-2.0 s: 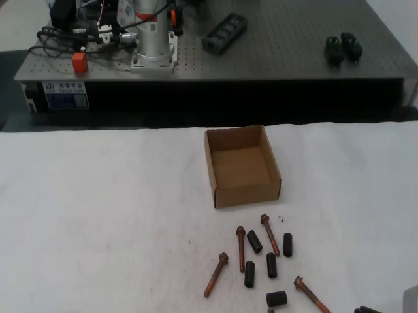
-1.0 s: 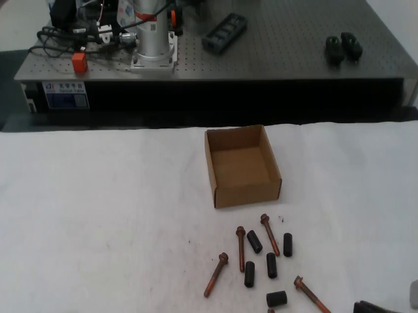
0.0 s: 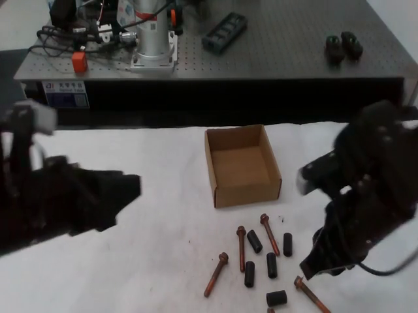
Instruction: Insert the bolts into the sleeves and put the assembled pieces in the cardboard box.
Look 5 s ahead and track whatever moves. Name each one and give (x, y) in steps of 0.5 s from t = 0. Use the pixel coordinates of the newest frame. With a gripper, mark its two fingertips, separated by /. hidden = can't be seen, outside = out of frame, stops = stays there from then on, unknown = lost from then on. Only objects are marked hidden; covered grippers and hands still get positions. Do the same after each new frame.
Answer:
copper bolt: (314, 298) (314, 298) (313, 299) (324, 293) (352, 280) (364, 275) (364, 276) (326, 226) (288, 136) (276, 136) (273, 156)
black sleeve: (250, 274) (250, 274) (250, 274) (250, 274) (250, 274) (250, 274) (251, 275) (257, 241) (266, 201) (265, 190) (265, 194)
left gripper: (121, 176)/(140, 185) (157, 196)/(175, 207) (173, 203)/(191, 215) (195, 252)/(217, 250) (221, 263)/(243, 269) (236, 270)/(255, 278) (244, 274)/(258, 281) (252, 241)/(265, 245) (264, 198)/(276, 210) (263, 188)/(275, 200) (263, 190)/(275, 203)
right gripper: (317, 271)/(336, 269) (308, 295)/(325, 289) (306, 303)/(318, 297) (318, 291)/(329, 289) (347, 280)/(358, 277) (359, 275)/(370, 273) (359, 276)/(370, 273) (318, 224)/(327, 217) (281, 133)/(290, 124) (268, 131)/(277, 123) (265, 151)/(273, 143)

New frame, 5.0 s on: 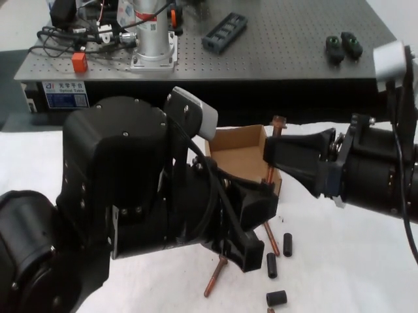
copper bolt: (273, 156) (268, 153) (259, 115) (260, 144) (261, 166) stops
black sleeve: (265, 194) (257, 186) (259, 112) (260, 140) (261, 163) stops
black sleeve: (287, 245) (287, 245) (287, 245) (287, 245) (287, 245) (287, 245) (287, 245) (306, 242) (337, 238) (353, 238) (358, 240)
left gripper: (263, 190)/(275, 203) (256, 183)/(268, 194) (253, 106)/(268, 113) (254, 135)/(268, 139) (252, 152)/(266, 152) (241, 121)/(258, 119) (204, 126)/(225, 123) (195, 164)/(217, 164) (216, 208)/(238, 210) (218, 239)/(239, 245) (208, 261)/(228, 271)
right gripper: (265, 151)/(273, 143) (264, 171)/(274, 162) (351, 136)/(358, 124) (359, 167)/(366, 156) (357, 195)/(365, 188) (310, 217)/(326, 218) (285, 240)/(303, 239) (299, 245)/(316, 244) (330, 240)/(345, 242) (346, 239)/(360, 242) (351, 241)/(366, 244)

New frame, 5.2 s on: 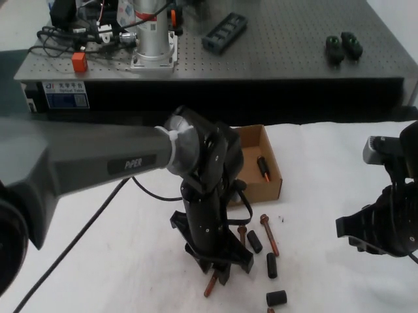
copper bolt: (216, 275) (219, 202) (224, 141) (233, 132) (233, 130) (234, 131) (244, 135) (268, 124) (258, 154) (251, 167) (248, 168)
black sleeve: (361, 241) (305, 243) (255, 234) (232, 190) (235, 179) (236, 164) (243, 144) (267, 119) (257, 150) (249, 163) (247, 164)
left gripper: (204, 270)/(223, 281) (213, 194)/(227, 202) (223, 130)/(231, 136) (233, 119)/(240, 126) (233, 117)/(240, 124) (233, 116)/(241, 123) (227, 112)/(238, 120) (199, 90)/(220, 99) (193, 93)/(214, 101) stops
right gripper: (353, 241)/(368, 245) (298, 245)/(309, 241) (248, 237)/(256, 227) (225, 192)/(231, 182) (227, 181)/(234, 172) (227, 166)/(235, 157) (235, 147)/(243, 139) (261, 122)/(272, 116) (252, 150)/(263, 148) (258, 130)/(273, 130) (267, 173)/(286, 172)

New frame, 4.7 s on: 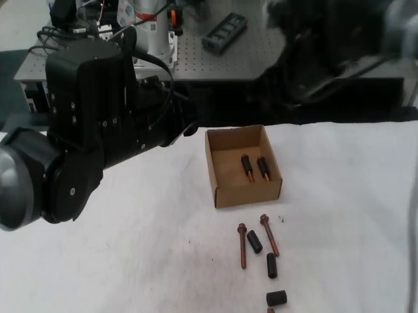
copper bolt: (270, 234) (270, 234) (290, 226) (311, 218) (370, 247) (385, 253) (386, 251) (383, 251) (353, 160) (309, 71) (296, 74)
thick black sleeve: (276, 299) (276, 299) (276, 299) (276, 299) (276, 299) (276, 299) (276, 299) (278, 299) (272, 194) (271, 147) (273, 138)
left gripper: (191, 94)/(212, 102) (191, 94)/(212, 102) (205, 139)/(225, 142) (218, 185)/(238, 181) (270, 243)/(272, 268) (282, 275)/(278, 305) (280, 293)/(276, 310) (281, 293)/(278, 308) (273, 187)/(278, 203) (269, 141)/(282, 158) (271, 131)/(284, 148)
right gripper: (264, 109)/(283, 110) (269, 217)/(287, 213) (287, 214)/(303, 211) (305, 212)/(318, 209) (364, 240)/(376, 238) (379, 246)/(390, 244) (379, 243)/(391, 242) (377, 243)/(389, 242) (345, 147)/(354, 139) (302, 56)/(312, 44) (289, 60)/(298, 47)

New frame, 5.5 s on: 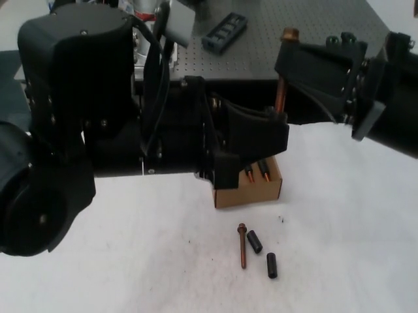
copper bolt: (283, 78) (251, 75) (241, 129) (240, 172) (236, 176) (235, 177) (235, 177) (235, 177) (235, 177) hidden hidden
thick black sleeve: (274, 128) (249, 84) (242, 124) (241, 170) (236, 176) (234, 177) (234, 177) (234, 177) (234, 177) hidden hidden
black sleeve: (272, 265) (272, 265) (272, 265) (272, 265) (272, 265) (272, 265) (273, 266) (311, 260) (371, 251) (375, 267) (375, 267)
left gripper: (272, 120)/(286, 138) (243, 79)/(260, 92) (235, 122)/(251, 127) (233, 163)/(251, 163) (207, 122)/(228, 120) (167, 121)/(190, 119) (171, 188)/(193, 187) (216, 265)/(236, 272) (253, 306)/(265, 312) (256, 312)/(272, 312) (256, 312)/(270, 312)
right gripper: (276, 65)/(285, 51) (321, 72)/(330, 58) (351, 123)/(358, 110) (357, 156)/(363, 145) (317, 206)/(330, 202) (274, 259)/(293, 257) (266, 272)/(281, 269) (305, 263)/(318, 262) (364, 253)/(379, 255) (368, 269)/(383, 271) (368, 269)/(383, 271)

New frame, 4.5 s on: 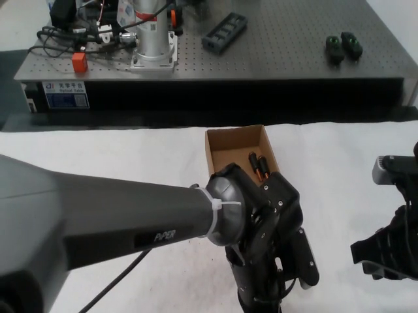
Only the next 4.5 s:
copper bolt: hidden hidden hidden (265, 162) (274, 123) (281, 120) (283, 119) (294, 124) (270, 139) (246, 160)
black sleeve: (375, 267) (375, 267) (373, 267) (357, 260) (304, 221) (283, 190) (281, 170) (293, 134) (269, 133) (244, 156)
left gripper: (256, 312)/(272, 312) (256, 312)/(270, 312) (254, 312)/(265, 312) (261, 187)/(272, 194) (272, 113)/(284, 121) (281, 108)/(293, 116) (284, 107)/(296, 115) (277, 92)/(294, 102) (231, 91)/(250, 102) (193, 95)/(212, 106)
right gripper: (368, 269)/(383, 271) (368, 269)/(383, 271) (365, 269)/(380, 271) (348, 261)/(358, 254) (295, 223)/(304, 212) (274, 193)/(283, 181) (273, 173)/(281, 161) (285, 136)/(295, 128) (263, 134)/(274, 131) (239, 155)/(251, 154)

